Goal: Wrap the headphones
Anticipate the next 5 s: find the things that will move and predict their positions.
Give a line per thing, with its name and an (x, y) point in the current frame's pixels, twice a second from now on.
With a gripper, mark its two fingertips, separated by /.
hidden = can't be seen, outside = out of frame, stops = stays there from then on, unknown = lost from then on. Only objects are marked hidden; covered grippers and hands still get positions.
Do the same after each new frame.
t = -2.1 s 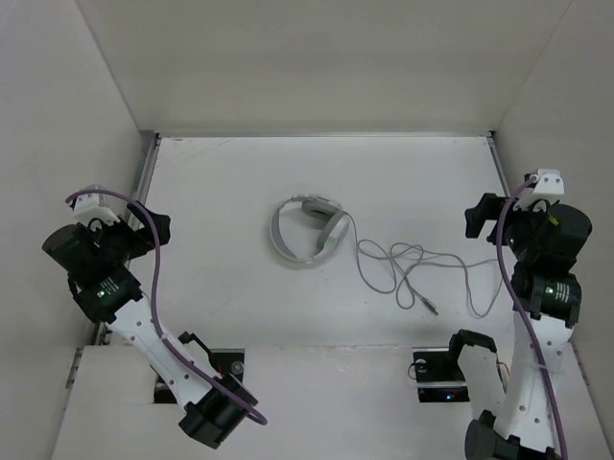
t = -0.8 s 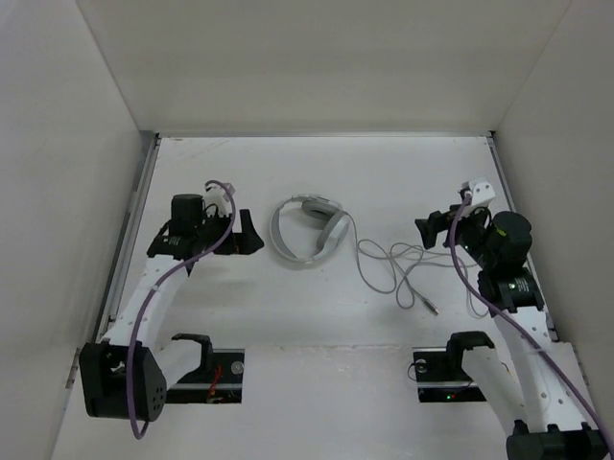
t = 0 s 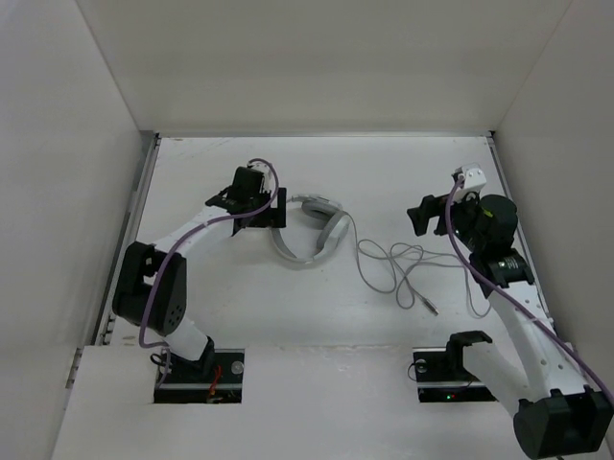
white over-ear headphones: (310, 229) (310, 229) (314, 228) (322, 222) (311, 161) (307, 139) (272, 79) (267, 66) (237, 58) (284, 125) (316, 179)
grey headphone cable: (422, 270) (422, 270) (423, 271) (424, 271) (422, 258) (421, 249) (410, 232) (404, 230) (398, 224) (410, 243) (417, 240)
robot's left gripper: (253, 220)/(284, 222) (263, 234)/(282, 235) (273, 236)/(280, 236) (284, 223)/(286, 223) (270, 159)/(273, 159) (273, 147)/(276, 148) (239, 85)/(242, 84) (239, 75)/(241, 74) (205, 69)/(207, 66) (235, 128)/(238, 127) (291, 178)/(294, 180)
robot's right gripper: (408, 209)/(439, 200) (413, 203)/(444, 198) (412, 203)/(443, 199) (398, 209)/(427, 200) (355, 214)/(378, 194) (327, 207)/(348, 187) (318, 198)/(330, 185) (305, 216)/(308, 208) (312, 223)/(312, 223) (339, 183)/(339, 183) (369, 109)/(369, 109)

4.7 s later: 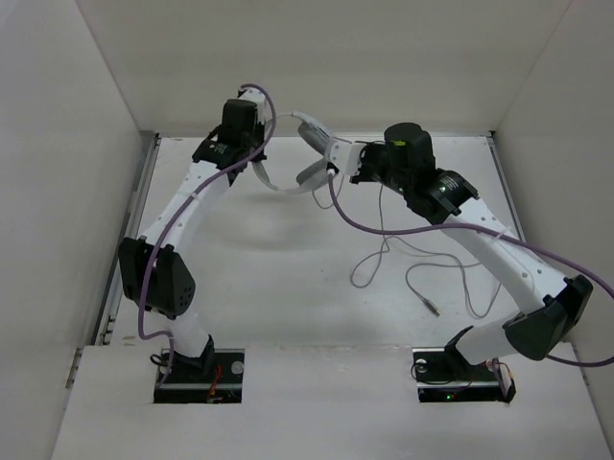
white over-ear headphones: (297, 153) (331, 199) (348, 204) (343, 191) (336, 142) (336, 97) (322, 61) (287, 33) (270, 29) (293, 76) (303, 134)
grey headphone cable: (413, 245) (420, 236) (423, 230) (422, 226) (425, 230) (423, 229) (395, 218) (374, 211) (366, 209) (373, 216) (388, 228)
robot's left gripper: (255, 147)/(258, 147) (309, 189)/(311, 191) (319, 174)/(321, 176) (310, 159)/(312, 161) (299, 119)/(302, 120) (316, 99)/(318, 99) (280, 50)/(282, 49) (257, 37)/(260, 35) (219, 36)/(222, 35) (235, 62)/(239, 62) (254, 120)/(257, 122)
robot's right gripper: (360, 149)/(360, 149) (390, 95)/(390, 95) (390, 119)/(390, 119) (383, 129)/(383, 129) (360, 153)/(360, 153) (335, 149)/(335, 149) (308, 190)/(308, 189) (279, 236)/(277, 234) (283, 249)/(283, 248) (285, 229)/(285, 229) (320, 178)/(320, 178)

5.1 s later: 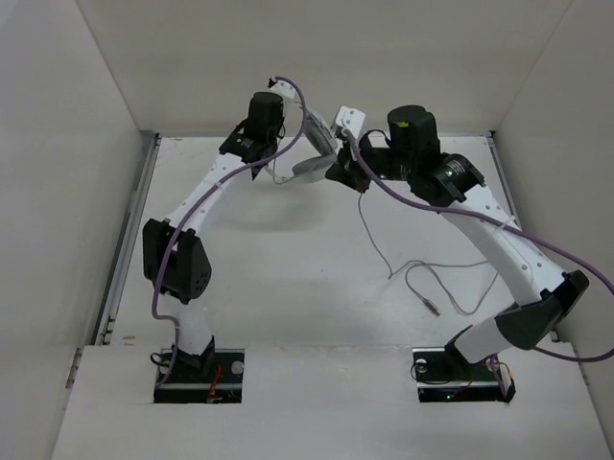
white over-ear headphones: (303, 144) (324, 179) (334, 188) (339, 191) (349, 160) (356, 137) (313, 72) (269, 31) (254, 22) (257, 23) (270, 48)
grey headphone cable: (391, 230) (394, 228) (398, 223) (400, 222) (403, 210) (392, 197) (346, 158) (316, 151) (307, 149) (305, 149) (309, 160)
robot's left gripper: (258, 127)/(261, 128) (286, 150)/(289, 152) (300, 165)/(303, 167) (306, 169)/(309, 171) (313, 133)/(315, 135) (328, 115)/(330, 117) (278, 59)/(280, 59) (218, 26)/(222, 26) (194, 18)/(198, 17) (193, 21)/(197, 20) (207, 39)/(211, 38)
robot's right gripper: (324, 175)/(324, 174) (365, 136)/(365, 135) (375, 113)/(375, 112) (372, 114)/(373, 113) (367, 124)/(368, 123) (311, 170)/(312, 168) (306, 228)/(308, 226) (304, 250)/(305, 246) (302, 261)/(303, 260) (292, 265)/(292, 265) (292, 264)/(292, 264)

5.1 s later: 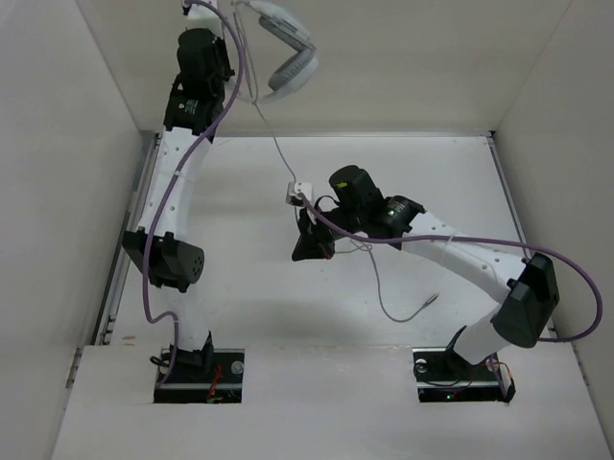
white over-ear headphones: (272, 51) (295, 123) (304, 160) (322, 185) (338, 197) (345, 205) (363, 157) (362, 93) (321, 43) (293, 32) (287, 32)
grey headphone cable: (310, 161) (333, 192) (348, 199) (357, 203) (363, 207) (367, 209) (365, 183) (355, 141) (322, 115) (298, 104) (288, 101)
robot's left gripper: (212, 49)/(216, 49) (250, 115)/(253, 116) (264, 139)/(267, 141) (290, 159)/(293, 161) (303, 164)/(306, 167) (312, 175)/(315, 177) (331, 120)/(334, 122) (316, 53)/(319, 55) (263, 24)/(267, 25) (211, 15)/(216, 14) (244, 24)/(248, 24)
robot's right gripper: (291, 258)/(291, 258) (311, 194)/(311, 194) (356, 149)/(356, 149) (384, 118)/(384, 118) (390, 126)/(390, 126) (389, 122)/(389, 122) (352, 139)/(352, 139) (318, 202)/(320, 202) (288, 242)/(289, 240) (288, 255)/(288, 255) (282, 254)/(282, 254)

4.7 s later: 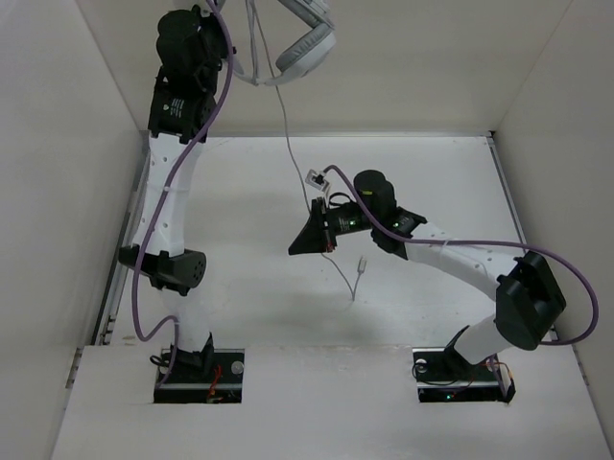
white over-ear headphones: (280, 27) (293, 37) (308, 75) (312, 149) (319, 180) (333, 193) (354, 175) (378, 145) (365, 95) (326, 48) (304, 39)
grey headphone cable: (287, 100) (289, 102) (296, 122) (310, 165) (322, 178) (334, 179) (350, 160) (361, 137) (343, 104) (309, 74) (291, 67)
robot's left gripper: (214, 17)/(219, 17) (244, 24)/(249, 23) (252, 53)/(256, 54) (281, 139)/(284, 141) (274, 139)/(277, 141) (298, 161)/(301, 164) (315, 147)/(318, 150) (350, 108)/(353, 111) (327, 65)/(330, 67) (275, 31)/(279, 31) (240, 27)/(244, 27)
robot's right gripper: (288, 251)/(288, 251) (280, 259)/(280, 259) (275, 239)/(275, 239) (328, 173)/(328, 173) (374, 138)/(374, 138) (374, 125)/(374, 125) (384, 122)/(384, 122) (340, 146)/(341, 146) (299, 207)/(299, 207) (290, 227)/(290, 226) (290, 228)/(290, 228)

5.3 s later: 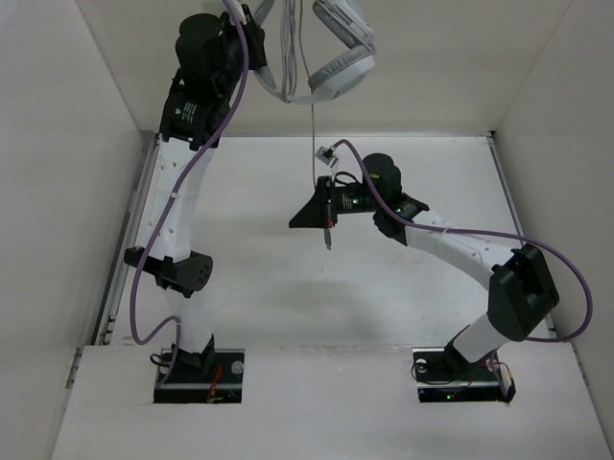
white over-ear headphones: (316, 39) (324, 42) (329, 49) (333, 72) (324, 106) (324, 106) (329, 122) (342, 130) (348, 128) (345, 126) (342, 129)
grey headphone cable: (298, 66) (304, 66) (307, 72) (310, 92) (309, 119) (307, 113) (316, 123) (327, 129) stops
robot's left gripper: (255, 30)/(260, 29) (266, 30)/(271, 30) (270, 36)/(275, 36) (276, 55)/(280, 56) (273, 90)/(276, 92) (272, 89)/(275, 90) (285, 106)/(289, 107) (299, 116)/(302, 117) (304, 119)/(307, 119) (306, 118)/(309, 119) (309, 130)/(313, 130)
robot's right gripper: (288, 224)/(288, 224) (283, 226)/(283, 226) (279, 227)/(279, 227) (282, 215)/(282, 215) (307, 188)/(307, 188) (321, 161)/(321, 161) (321, 135)/(321, 135) (307, 132)/(307, 132) (299, 139)/(299, 139) (293, 141)/(293, 141) (321, 109)/(321, 109)

